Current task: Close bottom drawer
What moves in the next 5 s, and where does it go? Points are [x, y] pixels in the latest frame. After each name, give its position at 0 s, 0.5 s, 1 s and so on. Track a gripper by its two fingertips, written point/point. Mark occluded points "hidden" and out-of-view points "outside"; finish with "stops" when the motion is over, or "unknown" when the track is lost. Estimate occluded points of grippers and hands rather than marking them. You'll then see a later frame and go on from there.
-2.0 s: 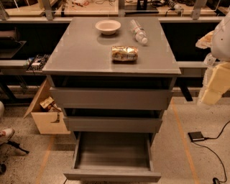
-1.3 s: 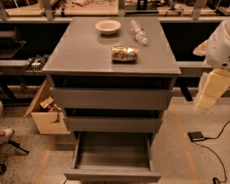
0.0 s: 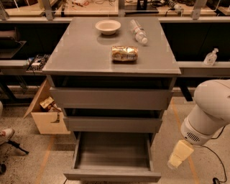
robot gripper with yellow fingers: [172, 167]/[170, 165] [163, 179]/[160, 176] [151, 183]/[149, 183] [143, 183]/[141, 183] [138, 183]/[137, 183] [136, 183]/[135, 183] [136, 183]/[134, 183] [133, 183]/[132, 183] [130, 183]/[129, 183] [128, 183]/[127, 183] [127, 183]/[127, 181]

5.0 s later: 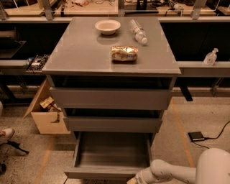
gray drawer: [112, 156] [112, 153] [112, 151] [112, 150] [112, 150] [113, 146] [113, 143] [113, 141] [113, 138] [113, 137] [113, 136]
robot gripper with yellow fingers: [127, 183]/[127, 181] [125, 181]/[124, 178] [121, 177]/[121, 174] [119, 174]/[118, 170] [119, 174]/[118, 170] [117, 168]/[115, 164] [115, 161]/[114, 157] [113, 155]/[112, 151] [110, 149]/[110, 146] [109, 149]/[108, 145] [107, 149]/[106, 145]

